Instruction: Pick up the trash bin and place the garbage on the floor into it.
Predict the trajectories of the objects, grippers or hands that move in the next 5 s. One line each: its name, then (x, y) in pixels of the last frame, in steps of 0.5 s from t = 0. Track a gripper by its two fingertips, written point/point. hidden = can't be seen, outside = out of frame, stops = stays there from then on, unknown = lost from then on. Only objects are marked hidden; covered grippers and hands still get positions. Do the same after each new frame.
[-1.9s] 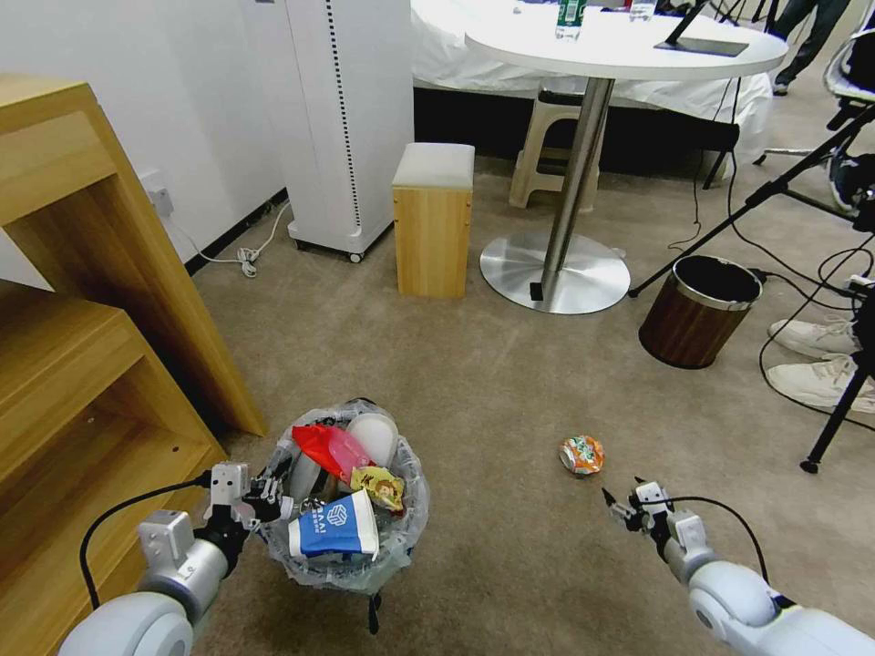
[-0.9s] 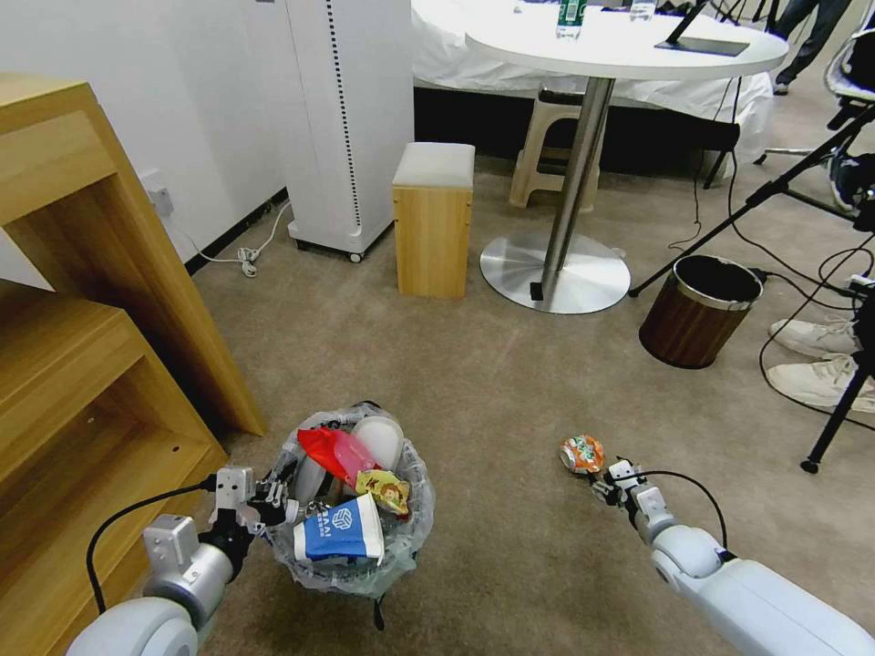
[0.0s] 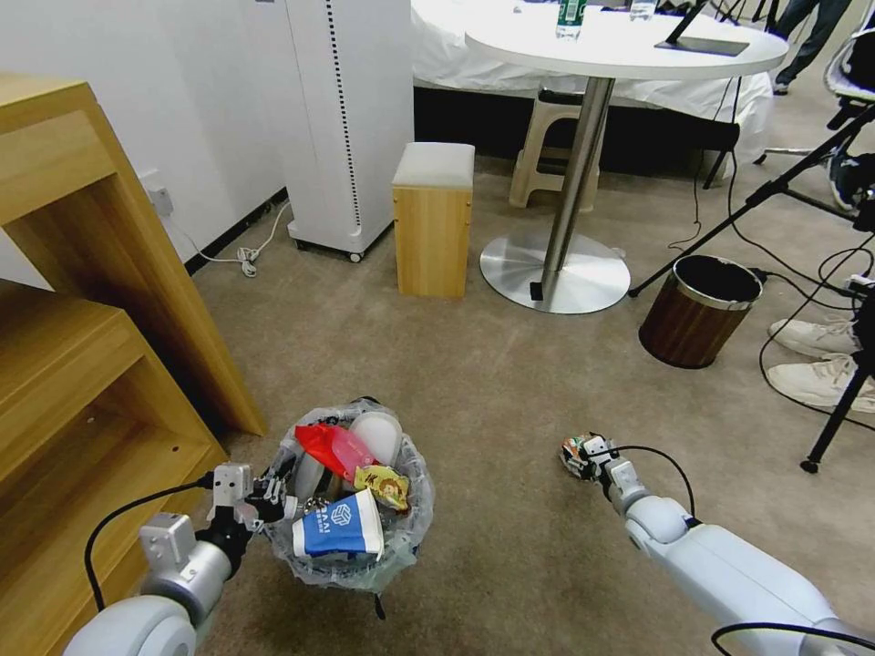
plastic-lined trash bin: (350, 496) (349, 492) (347, 493) (345, 493) (342, 500) (338, 508) (336, 507) (333, 507) (330, 507) (320, 516) (310, 524)
crushed orange soda can: (581, 455) (581, 455) (575, 452) (569, 449) (521, 385) (444, 320) (353, 415) (333, 450) (331, 469) (320, 474) (308, 480)
robot's left gripper: (292, 462)/(294, 462) (290, 458)/(292, 459) (289, 456)/(291, 456) (287, 459)/(289, 459) (283, 464)/(284, 464) (283, 471)/(285, 471) (280, 467)/(282, 467) (278, 465)/(280, 465) (277, 466)/(279, 466) (270, 474)/(272, 474) (261, 478)/(262, 478)
robot's right gripper: (592, 433)/(564, 447) (582, 446)/(560, 458) (581, 465)/(572, 470) (578, 472)/(575, 473) (549, 415)/(546, 417) (449, 340)/(446, 344) (360, 434)/(357, 438) (345, 500)/(342, 504) (351, 489)/(342, 499) (362, 467)/(330, 504) (429, 383)/(389, 416)

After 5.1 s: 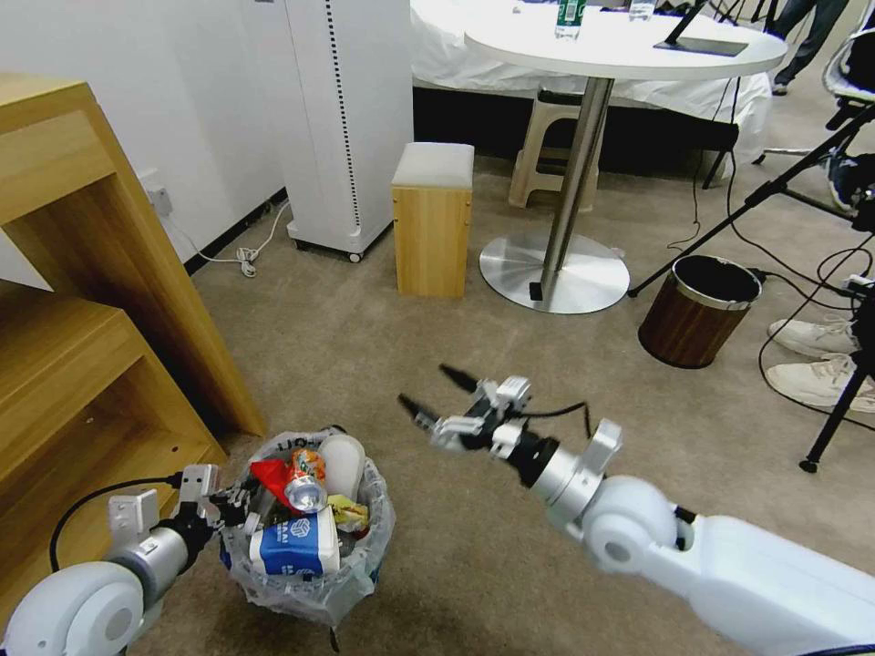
crushed orange soda can: (306, 481) (286, 487) (269, 487) (277, 480) (280, 486) stops
robot's left gripper: (258, 485)/(260, 485) (246, 508)/(247, 508) (224, 504)/(245, 502) (194, 485)/(247, 481) (181, 446)/(243, 442) (172, 430)/(241, 428) (174, 427)/(246, 424) (190, 432)/(261, 434) (201, 429)/(267, 437) (199, 423)/(262, 428) (188, 411)/(254, 410)
robot's right gripper: (449, 364)/(409, 393) (481, 342)/(440, 364) (485, 350)/(445, 372) (488, 350)/(448, 372) (555, 315)/(508, 325) (649, 287)/(595, 283) (729, 313)/(669, 303) (714, 334)/(652, 326) (668, 343)/(611, 333) (656, 351)/(601, 342) (660, 351)/(604, 341)

